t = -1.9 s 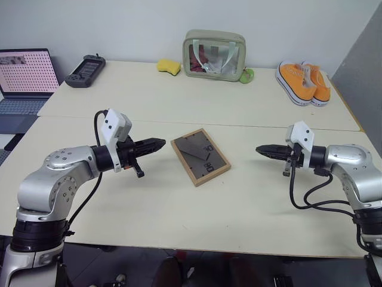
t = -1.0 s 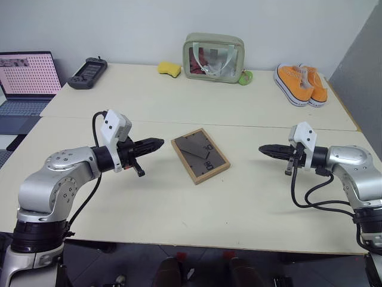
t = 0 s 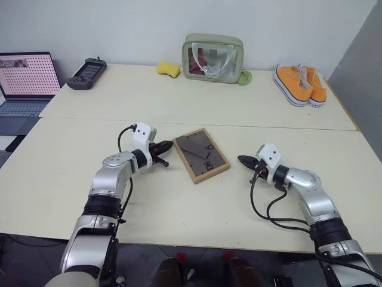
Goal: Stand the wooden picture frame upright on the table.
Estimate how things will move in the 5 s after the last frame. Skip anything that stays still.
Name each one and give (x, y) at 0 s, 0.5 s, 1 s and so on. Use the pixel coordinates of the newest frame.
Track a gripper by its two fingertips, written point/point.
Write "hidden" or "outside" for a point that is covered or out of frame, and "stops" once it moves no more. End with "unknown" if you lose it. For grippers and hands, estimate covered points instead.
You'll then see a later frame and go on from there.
wooden picture frame: (201, 155) (204, 154) (206, 153) (207, 152) (207, 152) (207, 152) (207, 152) (209, 152) (207, 153) (203, 154) (201, 154)
left gripper: (173, 142)/(173, 144) (181, 144)/(181, 146) (186, 142)/(186, 143) (186, 144)/(186, 145) (179, 154)/(180, 153) (171, 158)/(173, 157) (173, 157)/(175, 156) (184, 157)/(186, 156) (184, 159)/(189, 155) (181, 160)/(190, 153) (180, 160)/(190, 153)
right gripper: (238, 157)/(238, 158) (233, 163)/(232, 164) (229, 164)/(229, 166) (232, 164)/(232, 165) (244, 162)/(243, 163) (246, 158)/(245, 160) (245, 160)/(245, 161) (237, 162)/(236, 163) (227, 167)/(226, 169) (219, 170)/(218, 171) (223, 163)/(223, 164)

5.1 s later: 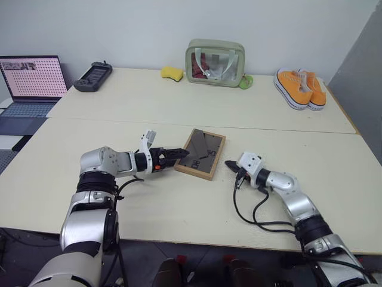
wooden picture frame: (201, 154) (196, 153) (193, 152) (192, 151) (192, 149) (190, 127) (204, 105) (196, 112) (201, 115) (203, 113) (205, 110)
left gripper: (180, 160)/(190, 152) (178, 160)/(188, 152) (179, 158)/(186, 152) (180, 157)/(184, 152) (181, 154)/(184, 149) (179, 135)/(182, 131) (185, 116)/(189, 116) (177, 116)/(181, 124) (182, 118)/(186, 126) (184, 115)/(188, 124) (185, 113)/(190, 121)
right gripper: (225, 161)/(224, 163) (215, 158)/(215, 159) (211, 159)/(211, 160) (210, 159)/(209, 161) (210, 159)/(209, 160) (225, 160)/(224, 161) (242, 154)/(241, 155) (243, 114)/(242, 116) (222, 116)/(218, 120) (223, 111)/(212, 117) (224, 105)/(206, 114)

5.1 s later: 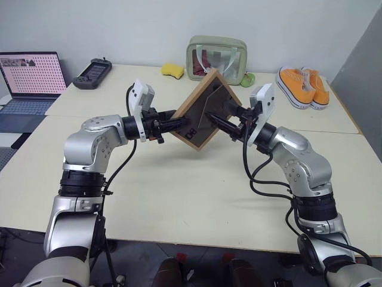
wooden picture frame: (205, 109) (209, 106) (212, 114) (210, 131) (209, 144) (211, 142) (213, 141) (215, 140) (214, 142) (206, 142) (196, 143)
left gripper: (186, 112)/(190, 121) (190, 109)/(194, 116) (193, 118)/(197, 122) (192, 135)/(196, 135) (191, 149)/(196, 145) (193, 146)/(198, 143) (195, 144)/(200, 141) (195, 142)/(200, 140) (186, 139)/(195, 139) (160, 141)/(176, 147) (144, 146)/(164, 154)
right gripper: (224, 104)/(205, 113) (229, 110)/(214, 121) (234, 120)/(225, 135) (241, 130)/(235, 143) (245, 138)/(241, 150) (239, 133)/(238, 145) (233, 129)/(234, 140) (230, 127)/(232, 138) (229, 130)/(231, 142) (218, 138)/(221, 147) (204, 151)/(208, 152)

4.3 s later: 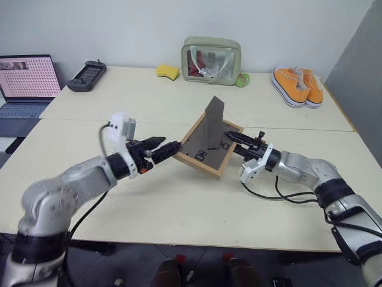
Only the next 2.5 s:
wooden picture frame: (209, 142) (200, 143) (190, 143) stops
left gripper: (166, 138)/(181, 144) (150, 144)/(169, 151) (134, 150)/(157, 159) (130, 150)/(154, 160) (134, 147)/(157, 157) (138, 145)/(161, 154)
right gripper: (224, 133)/(226, 145) (210, 145)/(213, 150) (195, 158)/(200, 155) (192, 165)/(198, 158) (201, 170)/(208, 159) (211, 175)/(217, 159)

